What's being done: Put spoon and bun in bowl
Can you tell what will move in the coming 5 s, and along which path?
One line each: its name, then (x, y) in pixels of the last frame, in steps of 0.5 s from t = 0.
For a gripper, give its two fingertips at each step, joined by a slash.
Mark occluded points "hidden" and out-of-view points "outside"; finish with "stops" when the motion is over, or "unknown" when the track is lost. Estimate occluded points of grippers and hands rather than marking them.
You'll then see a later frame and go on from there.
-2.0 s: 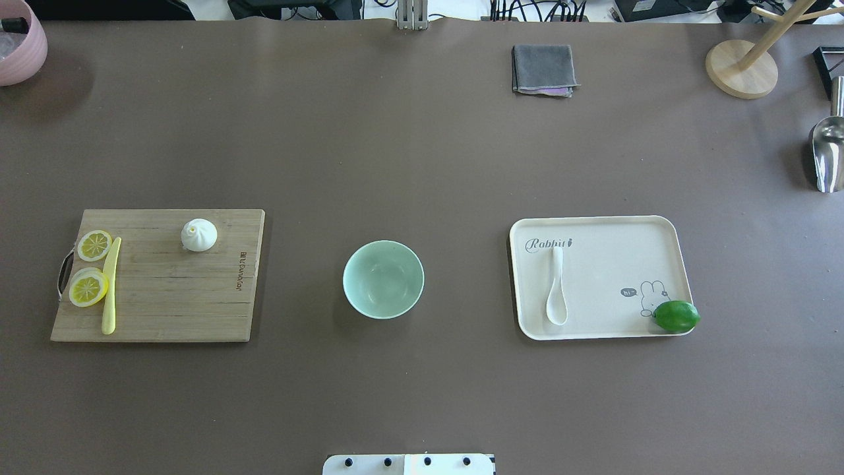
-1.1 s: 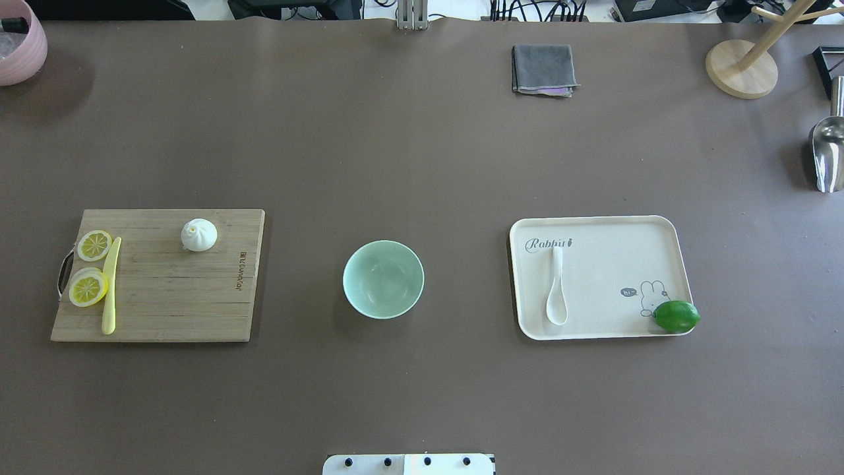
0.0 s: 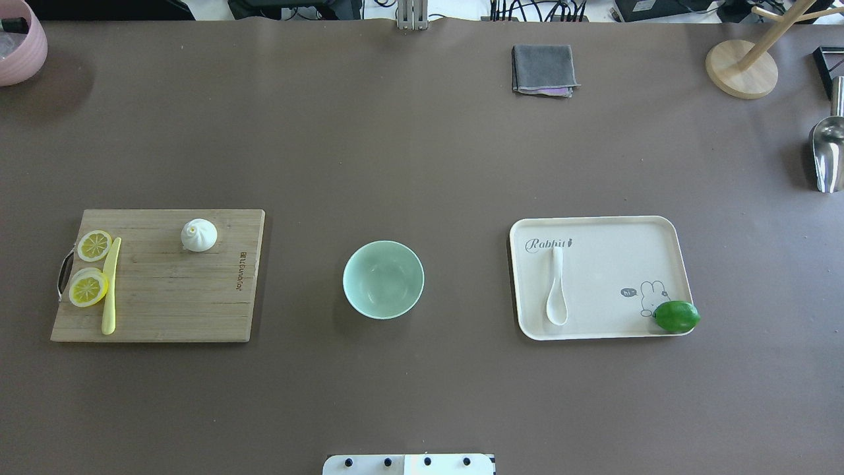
white ceramic spoon: (557, 289) (557, 289) (557, 289) (557, 289) (556, 289) (551, 291) (544, 286) (530, 278) (472, 267) (417, 263) (388, 268)
robot's left gripper: outside outside/(13, 127) (54, 136)/(109, 136) (110, 148)/(165, 148) (127, 157)/(182, 157) (128, 158)/(183, 157) (130, 158)/(184, 157) (128, 158)/(183, 157) (119, 155)/(175, 154) (116, 154)/(171, 153) (112, 152)/(168, 151)
robot's right gripper: outside (785, 170)/(836, 172) (683, 186)/(735, 193) (596, 214)/(647, 222) (541, 263)/(586, 271) (544, 277)/(566, 280) (554, 273)/(558, 274) (531, 259)/(534, 260) (483, 243)/(487, 245) (432, 239)/(435, 242) (405, 248)/(408, 250)

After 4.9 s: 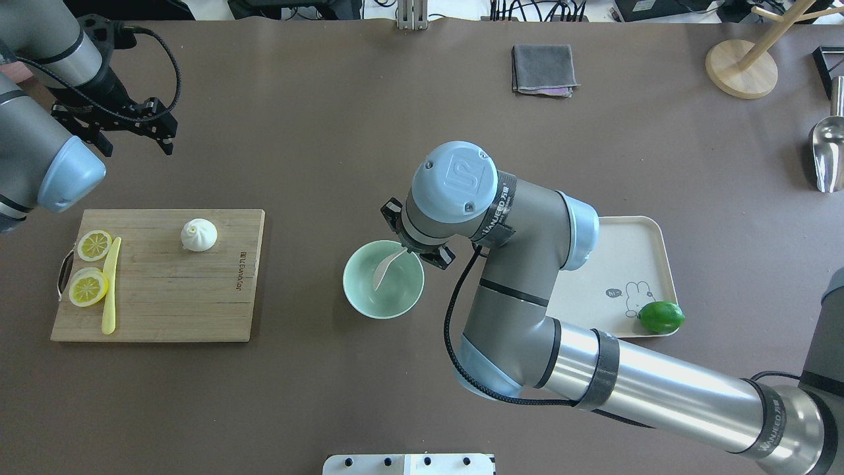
white steamed bun: (199, 235) (199, 235) (199, 235) (199, 235) (199, 236) (227, 239) (307, 242) (349, 249) (376, 258) (370, 273) (367, 277)
robot's left gripper: (112, 152)/(168, 151) (115, 153)/(171, 152) (140, 172)/(194, 169) (175, 220)/(225, 217) (173, 241)/(218, 239) (204, 241)/(216, 240) (300, 246)/(310, 243) (358, 255)/(365, 253) (361, 261)/(386, 252) (325, 266)/(375, 245) (232, 224)/(283, 214)
robot's right gripper: (409, 244)/(412, 246) (393, 254)/(412, 270) (421, 228)/(464, 262) (468, 212)/(513, 241) (484, 210)/(530, 236) (487, 205)/(533, 232) (501, 196)/(547, 224) (507, 199)/(552, 226) (511, 202)/(556, 228) (519, 199)/(565, 223) (580, 177)/(629, 195)

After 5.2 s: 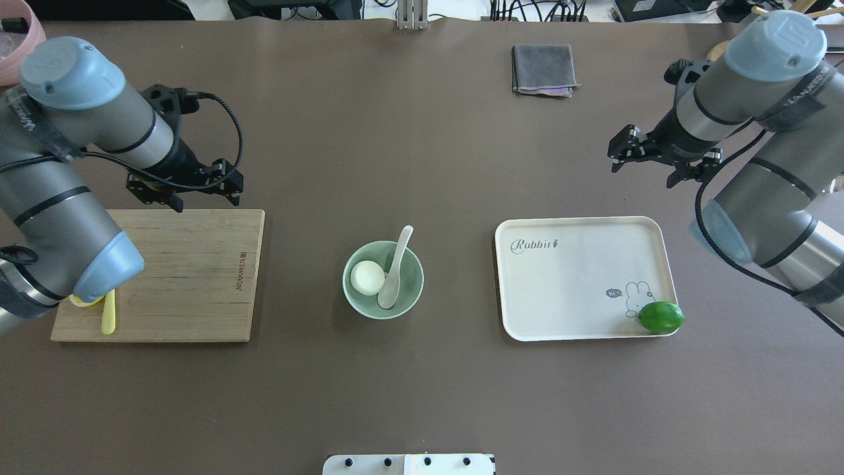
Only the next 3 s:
robot's left gripper: (180, 206)/(232, 201) (27, 159)/(81, 167) outside outside outside outside outside
robot's right gripper: (618, 167)/(668, 181) (740, 144)/(791, 153) outside outside outside stops

